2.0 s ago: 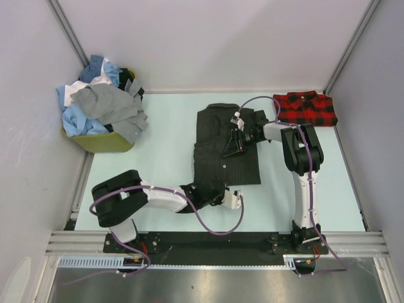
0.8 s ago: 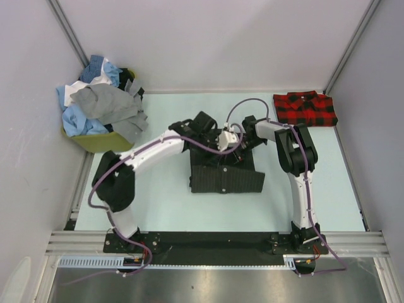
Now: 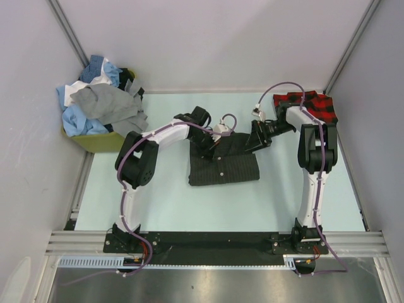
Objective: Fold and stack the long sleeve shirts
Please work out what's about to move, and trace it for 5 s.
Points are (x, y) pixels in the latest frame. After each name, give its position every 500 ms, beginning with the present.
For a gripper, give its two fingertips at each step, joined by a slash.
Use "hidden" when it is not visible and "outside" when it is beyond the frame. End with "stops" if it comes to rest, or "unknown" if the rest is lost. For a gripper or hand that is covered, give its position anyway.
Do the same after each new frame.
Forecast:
dark pinstriped shirt: (223, 159) (223, 159) (224, 158) (224, 157) (225, 157) (224, 154) (223, 149) (221, 146) (216, 156) (213, 163) (215, 160)
robot's left gripper: (213, 161)/(213, 161) (212, 159)/(212, 159) (195, 150)/(200, 154) (197, 159)/(200, 161) (193, 161)/(198, 162) (195, 157)/(195, 157) (193, 131)/(193, 131) (191, 132)/(191, 132) (191, 140)/(191, 140) (188, 144)/(188, 144) (175, 140)/(185, 142)
robot's right gripper: (244, 150)/(250, 151) (247, 156)/(247, 156) (248, 154)/(248, 154) (249, 153)/(249, 153) (248, 152)/(248, 152) (248, 151)/(248, 151) (246, 127)/(246, 127) (240, 126)/(240, 126) (238, 144)/(238, 144) (240, 143)/(240, 143) (238, 135)/(248, 138)

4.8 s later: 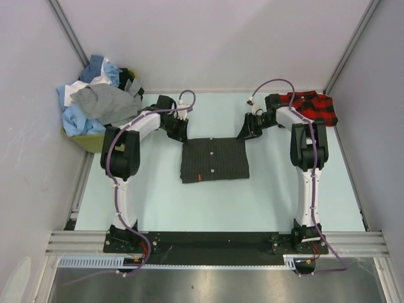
dark pinstriped shirt: (215, 160) (215, 160) (215, 160) (215, 160) (215, 162) (214, 170) (214, 170) (214, 170) (212, 166) (195, 119) (192, 128)
robot's left gripper: (186, 142)/(187, 142) (192, 150)/(203, 155) (195, 183)/(203, 176) (207, 161)/(214, 159) (193, 165)/(204, 160) (188, 165)/(199, 164) (188, 150)/(197, 152) (201, 162)/(207, 163) (205, 162)/(205, 162) (194, 121)/(194, 121) (200, 143)/(200, 143)
robot's right gripper: (237, 139)/(240, 140) (243, 136)/(250, 138) (229, 163)/(233, 173) (228, 146)/(233, 153) (225, 140)/(233, 146) (207, 151)/(215, 146) (219, 155)/(227, 150) (227, 169)/(232, 168) (226, 169)/(232, 168) (241, 153)/(250, 155) (247, 158)/(254, 164)

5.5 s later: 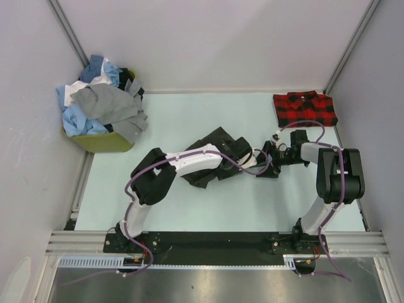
dark pinstriped shirt: (213, 158) (212, 162) (212, 162) (213, 163) (215, 166) (216, 168) (217, 168) (221, 163) (225, 154) (221, 155) (217, 159)
robot's left gripper: (218, 167)/(221, 176) (213, 162)/(218, 173) (195, 170)/(200, 180) (199, 185)/(199, 186) (201, 190)/(201, 190) (201, 194)/(201, 194) (202, 196)/(202, 196) (195, 183)/(199, 189) (185, 172)/(194, 186) (211, 169)/(209, 188) (221, 176)/(217, 190)
robot's right gripper: (249, 166)/(256, 175) (258, 149)/(264, 152) (233, 157)/(239, 161) (235, 165)/(235, 165) (241, 171)/(241, 171) (237, 172)/(247, 182) (230, 180)/(233, 185) (245, 165)/(245, 165) (240, 145)/(240, 145) (233, 146)/(233, 146) (232, 146)/(232, 146)

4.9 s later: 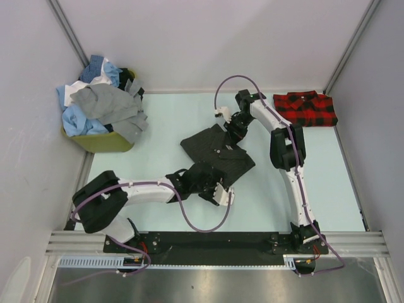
dark pinstriped shirt: (217, 157) (215, 168) (212, 185) stops
robot's left gripper: (221, 173)/(217, 190) (236, 199)/(236, 199) (249, 198)/(248, 209) (193, 169)/(199, 180) (183, 178)/(187, 181) (179, 185)/(183, 188) (179, 171)/(185, 178) (179, 176)/(181, 178) (204, 173)/(208, 184) (205, 203)/(209, 209) (233, 193)/(234, 207)
robot's right gripper: (232, 146)/(232, 146) (222, 151)/(222, 151) (209, 166)/(208, 160) (241, 135)/(246, 133) (243, 173)/(245, 174) (244, 173)/(247, 174) (238, 161)/(240, 162) (241, 156)/(241, 156) (247, 178)/(247, 179) (245, 192)/(246, 192) (260, 177)/(263, 181)

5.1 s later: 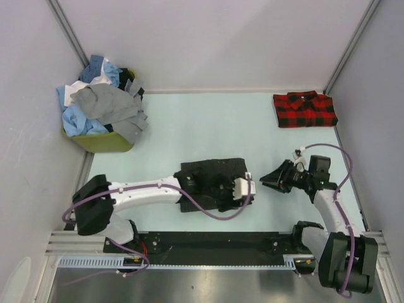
dark pinstriped shirt: (215, 185) (215, 185) (215, 185) (216, 184) (221, 173) (249, 130) (275, 107) (282, 101) (287, 98) (296, 99) (305, 100)
robot's left gripper: (236, 193)/(237, 207) (245, 202)/(244, 206) (245, 199)/(245, 199) (247, 197)/(247, 197) (244, 187)/(245, 199) (209, 159)/(217, 180) (199, 161)/(208, 182) (196, 164)/(204, 184) (194, 167)/(202, 187) (194, 167)/(202, 188) (191, 171)/(199, 191)
robot's right gripper: (260, 180)/(262, 183) (256, 184)/(260, 197) (246, 184)/(252, 197) (242, 179)/(245, 188) (238, 169)/(238, 169) (261, 117)/(261, 117) (286, 89)/(286, 89) (290, 84)/(290, 84) (294, 79)/(294, 79) (306, 76)/(306, 76) (317, 79)/(317, 79)

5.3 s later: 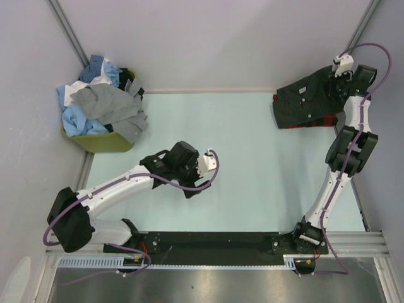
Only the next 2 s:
robot's left gripper: (192, 171)/(199, 191) (183, 167)/(196, 181) (183, 150)/(197, 162) (177, 160)/(191, 169) unknown
robot's right gripper: (324, 86)/(326, 85) (322, 79)/(342, 74) (329, 59)/(351, 56) (261, 155)/(277, 154) unknown

